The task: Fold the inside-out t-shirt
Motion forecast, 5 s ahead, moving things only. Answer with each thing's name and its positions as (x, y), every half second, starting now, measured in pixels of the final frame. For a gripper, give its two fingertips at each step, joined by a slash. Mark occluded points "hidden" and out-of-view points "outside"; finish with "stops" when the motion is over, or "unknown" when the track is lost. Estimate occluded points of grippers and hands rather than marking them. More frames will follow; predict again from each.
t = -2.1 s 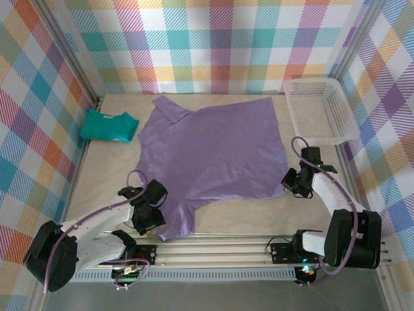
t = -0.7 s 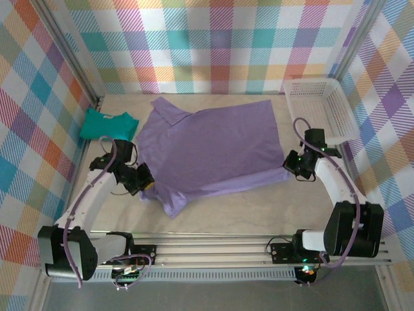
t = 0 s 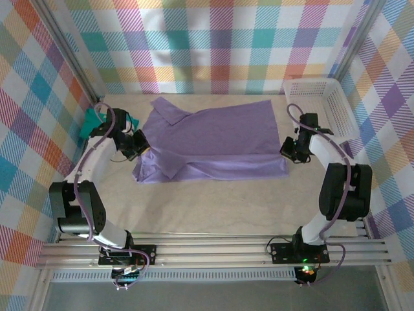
purple t-shirt: (209, 144) (208, 141) (208, 141) (208, 141) (208, 141) (208, 141) (208, 141) (208, 141) (206, 149) (206, 155) (206, 155)
robot's left gripper: (147, 148)/(147, 148) (146, 140)/(150, 136) (144, 156)/(150, 149) (148, 168)/(151, 164) (148, 169)/(151, 165) (148, 169)/(151, 165) (146, 169)/(151, 162) (152, 163)/(158, 157) (155, 188)/(161, 182) (156, 171)/(163, 165) (162, 160)/(166, 157)
robot's right gripper: (285, 155)/(285, 155) (277, 137)/(283, 141) (233, 153)/(241, 152) (172, 168)/(178, 156) (169, 168)/(172, 158) (175, 149)/(175, 149) (204, 129)/(212, 127) (254, 154)/(262, 155) (272, 187)/(280, 189) (261, 174)/(268, 177) (259, 172)/(267, 175)

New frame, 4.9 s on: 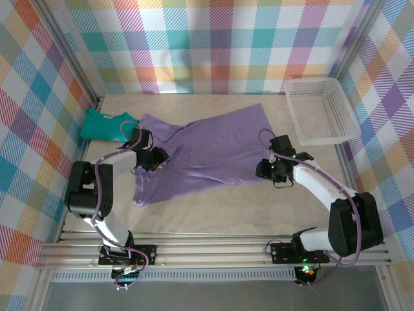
purple t-shirt: (206, 155) (206, 155) (206, 155) (206, 155) (208, 168) (209, 172) stops
robot's left gripper: (161, 163)/(167, 158) (158, 150)/(159, 149) (145, 145)/(150, 139) (155, 172)/(162, 165) (154, 193)/(161, 185) (146, 146)/(156, 137) (145, 137)/(155, 128) (141, 133)/(151, 125) (144, 129)/(150, 125) (148, 127)/(148, 127) (143, 118)/(144, 118)
robot's right gripper: (259, 173)/(267, 175) (259, 171)/(268, 173) (261, 170)/(271, 173) (261, 165)/(270, 167) (272, 190)/(279, 193) (265, 132)/(277, 136) (266, 124)/(278, 128) (268, 127)/(271, 128) (268, 127)/(269, 128) (268, 127)/(269, 128) (268, 122)/(269, 122)

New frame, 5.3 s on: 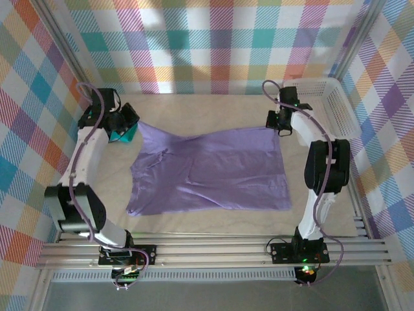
purple t-shirt: (208, 172) (208, 181) (208, 184) (208, 184) (208, 184) (208, 184) (208, 184) (208, 184) (208, 184) (209, 184) (212, 184)
robot's left gripper: (136, 118)/(136, 118) (135, 144)/(135, 144) (140, 174)/(140, 174) (143, 175)/(143, 175) (144, 173)/(144, 173) (144, 175)/(144, 175) (144, 197)/(145, 196) (127, 189)/(137, 177) (130, 183)/(147, 169) (140, 182)/(156, 173) (154, 179)/(154, 178)
robot's right gripper: (272, 124)/(273, 124) (281, 144)/(281, 144) (280, 168)/(287, 169) (191, 189)/(205, 171) (154, 188)/(169, 169) (172, 179)/(179, 172) (183, 207)/(185, 202) (180, 195)/(184, 189) (176, 196)/(180, 193) (184, 190)/(189, 186) (193, 187)/(197, 184)

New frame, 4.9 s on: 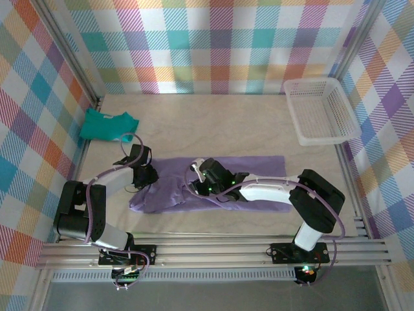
purple t-shirt: (212, 184) (213, 184) (178, 176) (180, 173) (193, 175) (193, 175) (193, 176) (196, 177) (209, 179) (215, 180) (215, 180)
robot's left gripper: (150, 180)/(153, 179) (153, 173)/(153, 173) (110, 150)/(110, 150) (154, 150)/(154, 150) (207, 157)/(221, 158) (187, 167)/(203, 163) (224, 190)/(238, 193) (168, 163)/(180, 156) (203, 202)/(217, 200) (174, 164)/(189, 157) (179, 163)/(191, 158)
robot's right gripper: (191, 186)/(196, 183) (207, 180)/(212, 177) (228, 170)/(233, 168) (245, 170)/(250, 168) (254, 170)/(261, 169) (228, 162)/(239, 162) (249, 159)/(261, 161) (210, 196)/(215, 196) (223, 148)/(229, 150) (223, 145)/(237, 145) (218, 148)/(230, 147)

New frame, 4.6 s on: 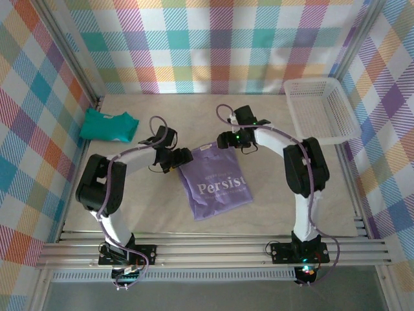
purple t-shirt: (215, 180) (215, 180) (214, 179) (211, 121) (219, 140) (228, 172) (232, 174) (234, 173) (235, 171) (186, 149) (143, 128)
robot's left gripper: (175, 166)/(189, 160) (180, 163)/(189, 159) (183, 160)/(183, 160) (182, 110)/(182, 110) (188, 136)/(188, 136) (203, 169)/(204, 169) (199, 164)/(204, 163) (195, 172)/(210, 168) (215, 166)/(216, 166) (171, 133)/(172, 133) (132, 107)/(133, 107)
robot's right gripper: (221, 144)/(235, 144) (218, 148)/(229, 147) (220, 150)/(220, 150) (232, 105)/(233, 105) (239, 130)/(240, 130) (253, 167)/(254, 167) (247, 158)/(252, 159) (247, 156)/(262, 157) (247, 165)/(262, 167) (250, 158)/(265, 159) (248, 157)/(263, 158)

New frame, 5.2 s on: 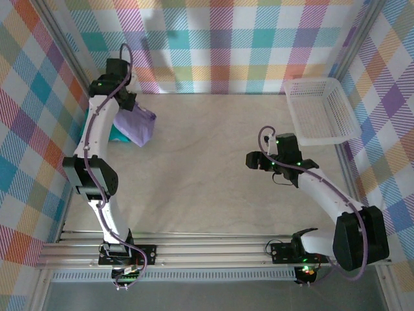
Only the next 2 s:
purple t-shirt: (133, 124) (110, 127) (102, 129) stops
robot's left gripper: (120, 101)/(121, 101) (80, 106)/(96, 108) (88, 120)/(111, 111) (107, 180)/(127, 167) (127, 158)/(148, 154)
robot's right gripper: (248, 159)/(262, 160) (247, 161)/(262, 162) (257, 155)/(279, 155) (274, 168)/(298, 168) (276, 154)/(297, 155)

